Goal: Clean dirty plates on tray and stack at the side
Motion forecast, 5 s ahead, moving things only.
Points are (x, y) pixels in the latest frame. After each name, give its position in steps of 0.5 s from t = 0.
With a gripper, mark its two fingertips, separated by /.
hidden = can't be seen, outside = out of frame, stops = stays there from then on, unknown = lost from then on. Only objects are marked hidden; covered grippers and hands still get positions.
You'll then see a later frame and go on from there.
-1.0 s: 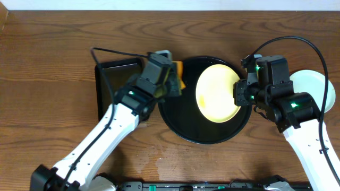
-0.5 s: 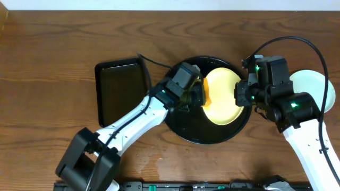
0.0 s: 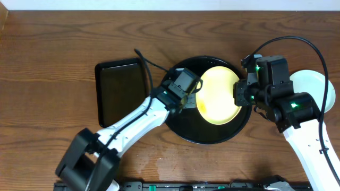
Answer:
yellow plate: (219, 95) (219, 94) (219, 94) (219, 97) (214, 101) (215, 95) (244, 85) (297, 88) (317, 90) (314, 90) (311, 91)
green and orange sponge: hidden hidden (125, 88) (125, 86) (125, 98) stops
robot's left gripper: (184, 97)/(185, 97) (129, 85)/(130, 85) (122, 92)/(123, 91) (123, 88)/(124, 88) (110, 87)/(130, 82) (106, 86)/(128, 81) stops
robot's right gripper: (235, 86)/(237, 86) (241, 83)/(243, 83) (220, 87)/(222, 85) (220, 86)/(221, 84) (226, 81)/(226, 81) (225, 79)/(225, 79) (277, 71)/(277, 71) outside (330, 83)/outside (259, 60)/(283, 64) (234, 102)/(262, 92)

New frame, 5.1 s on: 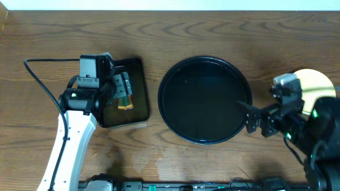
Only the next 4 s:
robot's left gripper: (106, 86)/(128, 81) (106, 86)/(128, 81) (106, 86)/(128, 81) (106, 86)/(128, 81) (92, 89)/(117, 84) (83, 106)/(106, 101) (90, 111)/(112, 106) stops
robot's right gripper: (238, 102)/(268, 90) (234, 120)/(263, 107) (228, 119)/(254, 106) stops

